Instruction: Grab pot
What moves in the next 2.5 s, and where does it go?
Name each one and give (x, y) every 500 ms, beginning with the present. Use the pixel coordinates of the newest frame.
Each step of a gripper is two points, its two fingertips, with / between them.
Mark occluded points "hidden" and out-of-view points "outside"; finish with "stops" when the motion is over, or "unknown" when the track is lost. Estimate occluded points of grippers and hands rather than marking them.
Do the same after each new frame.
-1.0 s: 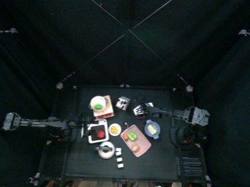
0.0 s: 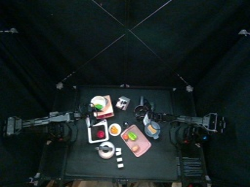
white pot with green vegetable: (98, 103) (99, 103) (99, 103) (100, 106) (101, 109) (102, 112)
left gripper: (99, 111)/(95, 104) (102, 112)/(99, 105) (102, 112)/(100, 104) (102, 113)/(101, 106) (102, 117)/(102, 110) (103, 119)/(103, 113)

